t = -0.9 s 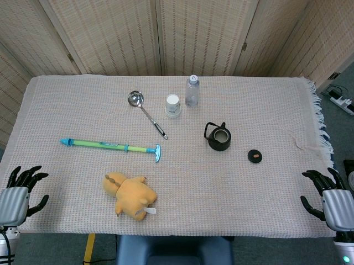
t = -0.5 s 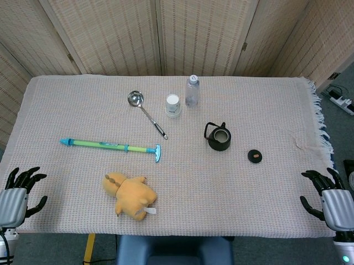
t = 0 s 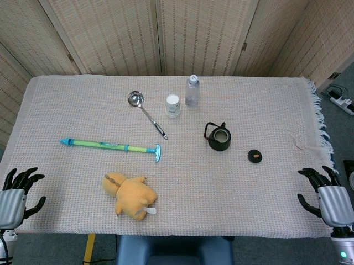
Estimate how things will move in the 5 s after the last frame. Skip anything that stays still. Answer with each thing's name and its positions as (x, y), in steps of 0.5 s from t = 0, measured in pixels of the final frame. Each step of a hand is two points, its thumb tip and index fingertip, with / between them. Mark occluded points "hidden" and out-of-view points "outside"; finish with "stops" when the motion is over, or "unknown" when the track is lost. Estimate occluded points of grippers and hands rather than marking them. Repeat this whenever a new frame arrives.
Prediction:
black teapot lid: (254, 156) (254, 156) (254, 156) (254, 156) (254, 156) (255, 157) (255, 157) (249, 150) (236, 138) (225, 134) (221, 135)
left robot hand: (45, 197)/(44, 176) (44, 198)/(43, 177) (41, 199)/(41, 178) (41, 199)/(41, 178) (41, 200)/(40, 179) (40, 200)/(39, 180) (39, 201)/(38, 180) (39, 201)/(38, 180) (39, 201)/(37, 180) (37, 202)/(36, 181) (36, 203)/(35, 182)
right robot hand: (299, 194)/(298, 172) (280, 175)/(277, 154) (261, 161)/(255, 142) (256, 167)/(249, 145) (255, 168)/(249, 148) (254, 167)/(249, 149) (253, 166)/(249, 149) (247, 159)/(244, 143) (235, 147)/(231, 131) (225, 142)/(220, 126) (222, 142)/(215, 121)

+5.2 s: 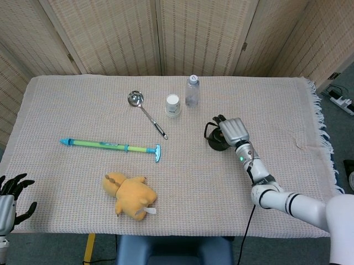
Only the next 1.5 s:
right robot hand: (222, 142)/(213, 119) (225, 152)/(217, 130) (223, 157)/(215, 135) (240, 153)/(231, 130)

